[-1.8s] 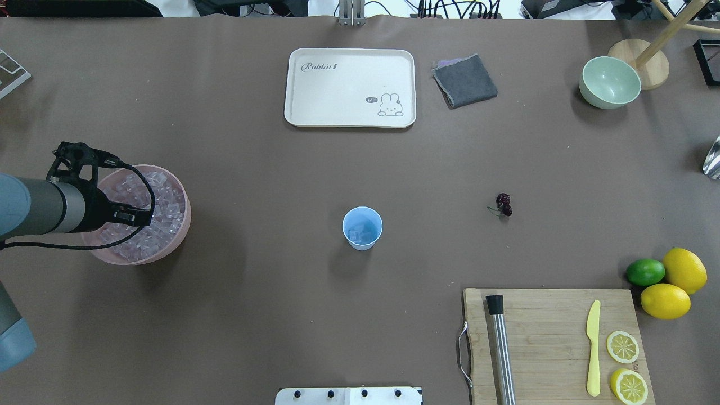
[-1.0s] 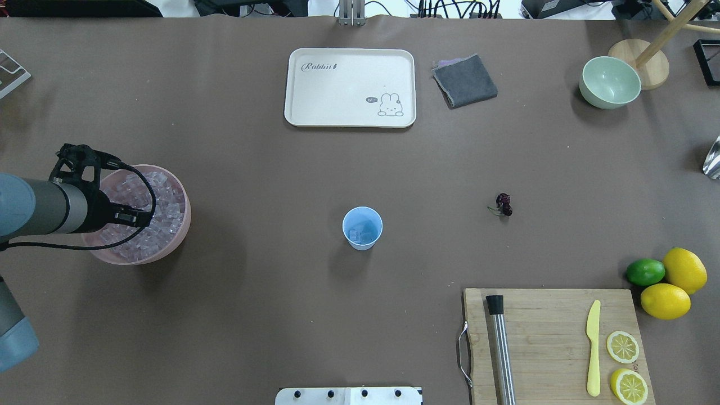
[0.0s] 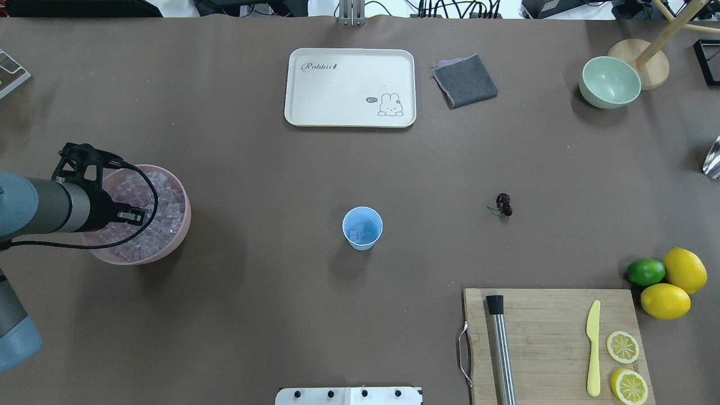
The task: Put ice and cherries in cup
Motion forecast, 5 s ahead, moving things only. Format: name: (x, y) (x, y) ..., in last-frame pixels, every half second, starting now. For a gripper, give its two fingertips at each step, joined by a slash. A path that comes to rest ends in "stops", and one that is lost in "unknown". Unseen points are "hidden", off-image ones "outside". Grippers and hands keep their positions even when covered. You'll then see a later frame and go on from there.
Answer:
clear ice cube: (147, 224) (147, 224) (147, 224) (147, 224) (146, 222) (143, 197) (169, 176) (251, 196) (332, 216) (371, 232) hidden
robot's left gripper: (126, 209)/(147, 214) (128, 209)/(147, 214) (128, 211)/(148, 216) (132, 215)/(151, 220) (136, 215)/(148, 218) (120, 188)/(133, 191) (165, 145)/(178, 148) (296, 157)/(309, 160) (351, 202)/(364, 206) (353, 217)/(365, 222) (349, 219)/(370, 227)

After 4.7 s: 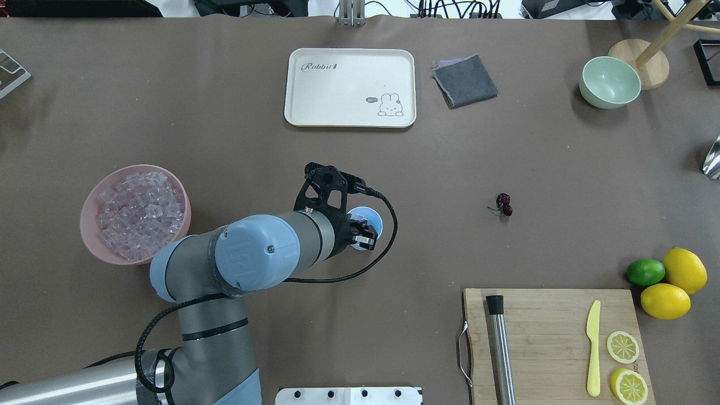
pair of dark cherries: (504, 205) (504, 205) (504, 205) (504, 205) (504, 205) (504, 205) (504, 205) (504, 205) (503, 204) (493, 199) (483, 194)
robot's left gripper: (353, 220)/(365, 225) (342, 217)/(375, 229) (299, 177)/(342, 190) (217, 109)/(262, 115) (92, 61)/(140, 62) outside/(27, 71) outside outside stops
robot's right gripper: outside outside outside (689, 110)/outside (553, 130)/(596, 125) (497, 179)/(538, 170) (487, 199)/(524, 191) (493, 204)/(528, 196) (503, 208)/(514, 206) (502, 210)/(508, 209) (492, 193)/(497, 192)

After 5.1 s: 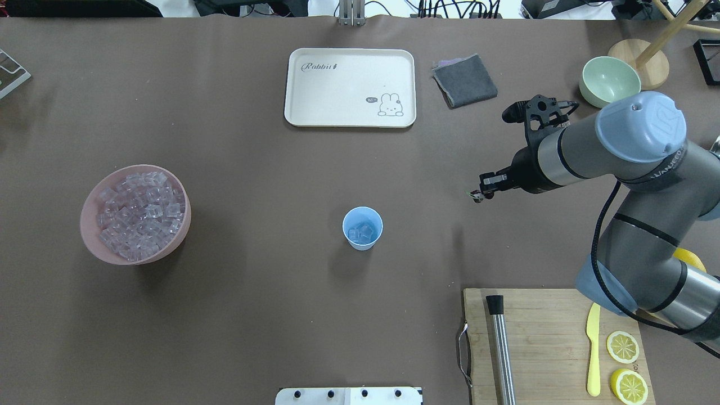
pair of dark cherries: (481, 194) (430, 209) (379, 224) (370, 226) (364, 229) stops
robot's right gripper: (485, 189)/(490, 188) (422, 191)/(428, 191) (381, 219)/(387, 218) (369, 225)/(375, 224) (365, 222)/(371, 221) (347, 210)/(376, 209) (383, 171)/(430, 175) (510, 106)/(561, 114) (695, 111)/outside outside outside

